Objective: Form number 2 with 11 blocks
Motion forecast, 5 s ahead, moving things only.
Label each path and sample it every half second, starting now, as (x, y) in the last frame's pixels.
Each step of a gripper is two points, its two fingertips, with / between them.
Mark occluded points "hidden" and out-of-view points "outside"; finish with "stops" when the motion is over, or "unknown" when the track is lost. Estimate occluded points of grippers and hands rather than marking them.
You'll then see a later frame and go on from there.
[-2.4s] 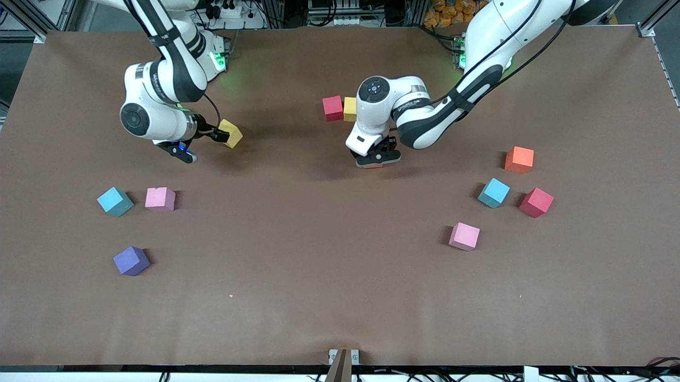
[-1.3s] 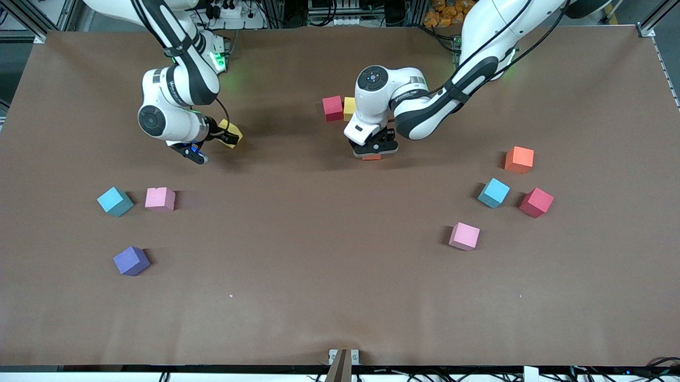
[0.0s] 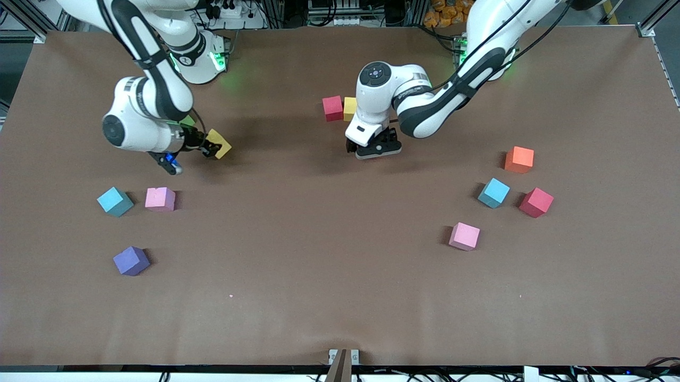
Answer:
yellow block: (217, 144) (212, 149) (209, 152) (221, 153) (259, 155) (295, 156) (319, 149) (332, 145) (344, 143) stops
robot's left gripper: (358, 156)/(384, 151) (387, 184)/(414, 176) (421, 209)/(449, 202) (433, 224)/(463, 221) (446, 224)/(476, 229) (458, 231)/(487, 240) (448, 230)/(476, 241) (457, 234)/(486, 244) stops
robot's right gripper: (210, 137)/(219, 146) (202, 145)/(212, 153) (201, 143)/(209, 152) (208, 147)/(216, 158) (239, 151)/(245, 164) (295, 147)/(297, 162) (319, 139)/(319, 154) (333, 135)/(333, 150) (345, 134)/(345, 149) stops

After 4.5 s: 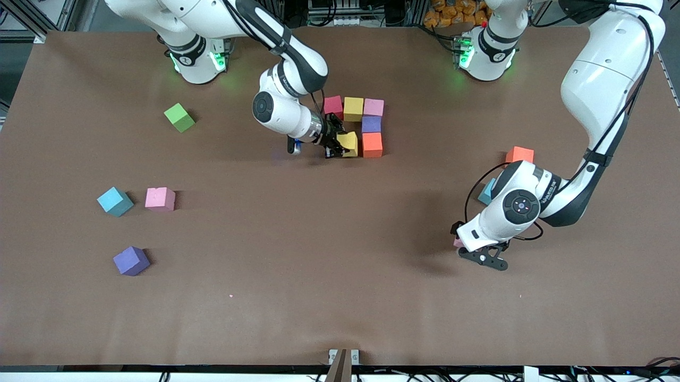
pink block: (464, 237) (464, 237) (466, 237) (467, 237) (462, 238) (471, 228) (472, 225) (476, 223) (499, 224) (514, 223) (527, 224)
robot's left gripper: (459, 237)/(488, 247) (457, 235)/(486, 244) (461, 236)/(482, 242) (462, 236)/(481, 239) (452, 237)/(471, 235) (465, 231)/(485, 224) (466, 228)/(484, 219) (469, 227)/(487, 217) (492, 230)/(507, 217) (510, 232)/(522, 216) (526, 234)/(536, 217)

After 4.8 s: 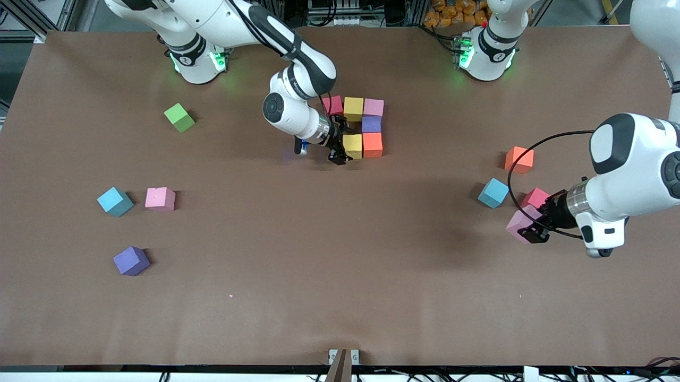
pink block: (525, 225) (531, 221) (526, 217) (490, 209) (454, 201) (406, 183) hidden hidden (330, 147) stops
robot's left gripper: (521, 234)/(532, 217) (543, 236)/(550, 216) (521, 229)/(528, 209) (480, 221)/(488, 201) (453, 213)/(461, 194) (397, 189)/(403, 169) (352, 159)/(357, 140) (333, 147)/(336, 130) (329, 151)/(329, 133) (325, 152)/(325, 135) (323, 156)/(324, 139)
robot's right gripper: (351, 132)/(350, 158) (347, 135)/(347, 161) (346, 128)/(347, 154) (327, 128)/(331, 155) (280, 130)/(291, 155) (229, 144)/(247, 165) (177, 154)/(198, 171) (141, 168)/(166, 179) (133, 183)/(159, 191) (132, 189)/(158, 194) (133, 193)/(160, 195)

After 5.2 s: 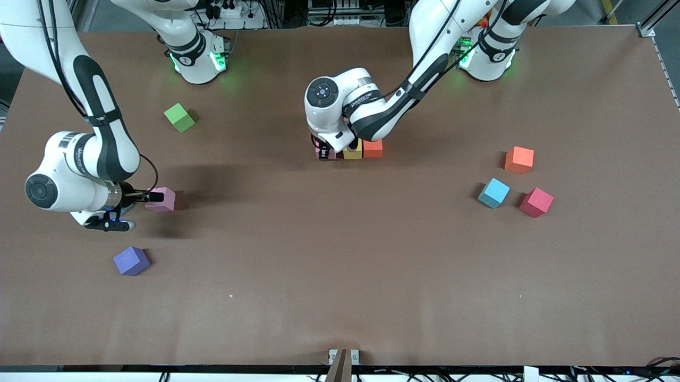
pink block: (160, 199) (160, 199) (160, 199) (160, 199) (162, 199) (165, 197) (182, 195) (218, 191) (264, 184) (299, 175) (316, 173)
robot's left gripper: (325, 155)/(326, 138) (328, 155)/(329, 138) (330, 154)/(331, 138) (332, 156)/(333, 139) (334, 155)/(335, 138) (332, 157)/(333, 131) (350, 168)/(351, 141) (418, 208)/(415, 178) (475, 230)/(471, 198) (492, 231)/(488, 199) (496, 228)/(493, 197)
robot's right gripper: (134, 195)/(161, 197) (139, 196)/(165, 198) (142, 198)/(168, 200) (149, 199)/(167, 200) (151, 199)/(165, 200) (155, 196)/(169, 198) (166, 194)/(180, 196) (208, 191)/(223, 194) (255, 182)/(270, 186) (292, 169)/(308, 173) (313, 167)/(328, 170)

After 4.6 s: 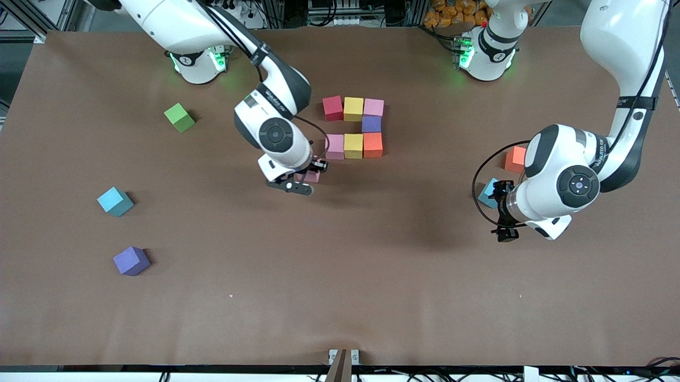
pink block: (308, 172) (319, 174) (328, 174) (330, 171) (332, 169) (333, 168) stops
robot's left gripper: (495, 231)/(491, 199) (501, 228)/(498, 197) (513, 230)/(510, 199) (521, 231)/(518, 200) (525, 231)/(522, 200) (527, 233)/(523, 201) (530, 233)/(527, 202) (531, 233)/(528, 202) stops
robot's right gripper: (300, 166)/(316, 170) (315, 169)/(331, 172) (320, 170)/(335, 172) (321, 168)/(337, 170) (325, 166)/(340, 168) stops

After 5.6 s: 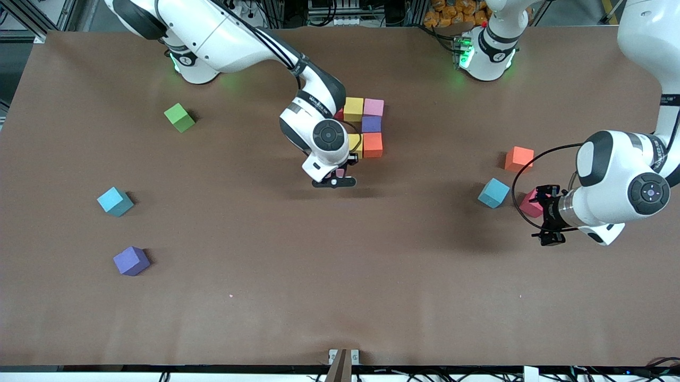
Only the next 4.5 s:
robot's left gripper: (536, 235)/(532, 203) (536, 235)/(532, 203) (536, 235)/(533, 204) (537, 236)/(533, 204) (542, 240)/(538, 208) (533, 236)/(530, 203) (519, 233)/(518, 201) (496, 220)/(504, 192) (498, 215)/(508, 190) (493, 210)/(504, 187)
robot's right gripper: (328, 165)/(343, 164) (327, 164)/(343, 164) (324, 163)/(351, 164) (325, 160)/(354, 164) (295, 168)/(324, 176) (222, 187)/(250, 201) (161, 212)/(194, 214) (129, 231)/(162, 220) (104, 246)/(137, 232) (103, 251)/(134, 236)

